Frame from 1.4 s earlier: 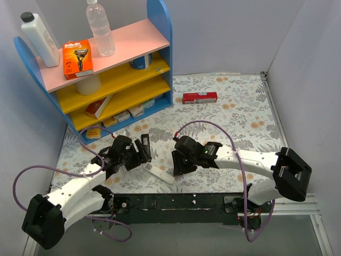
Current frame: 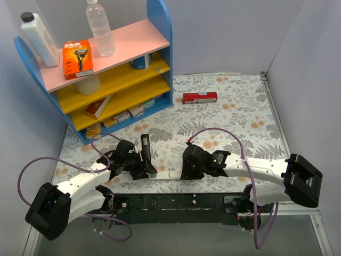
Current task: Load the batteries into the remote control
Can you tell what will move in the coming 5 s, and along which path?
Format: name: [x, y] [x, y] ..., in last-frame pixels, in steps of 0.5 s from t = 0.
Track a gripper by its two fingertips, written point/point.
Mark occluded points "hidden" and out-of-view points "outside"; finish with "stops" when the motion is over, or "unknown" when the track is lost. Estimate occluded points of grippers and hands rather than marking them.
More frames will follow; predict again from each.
robot's right gripper: [181, 178]/[187, 178] [180, 173]/[185, 173] [178, 171]/[183, 171] [176, 174]/[184, 173] [176, 172]/[186, 172] [175, 173]/[185, 173] [174, 174]/[182, 173] [174, 173]/[182, 172] [174, 172]/[181, 171] stops

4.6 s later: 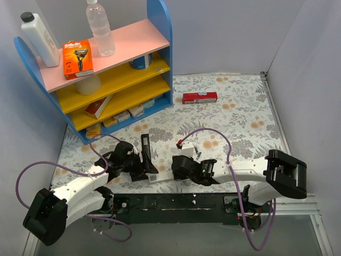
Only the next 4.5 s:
robot's left gripper: [148, 177]/[158, 172] [148, 177]/[158, 172] [148, 178]/[158, 172] [148, 178]/[158, 172] [148, 178]/[158, 172] [148, 178]/[158, 172] [149, 178]/[158, 174] [142, 166]/[157, 159] [104, 125]/[121, 116] [73, 129]/[89, 119]
robot's right gripper: [173, 171]/[181, 169] [174, 170]/[183, 168] [175, 173]/[183, 171] [175, 172]/[183, 170] [175, 174]/[183, 173] [175, 175]/[182, 174] [175, 176]/[180, 174] [175, 163]/[187, 160] [218, 126]/[234, 130] [233, 130]/[250, 134]

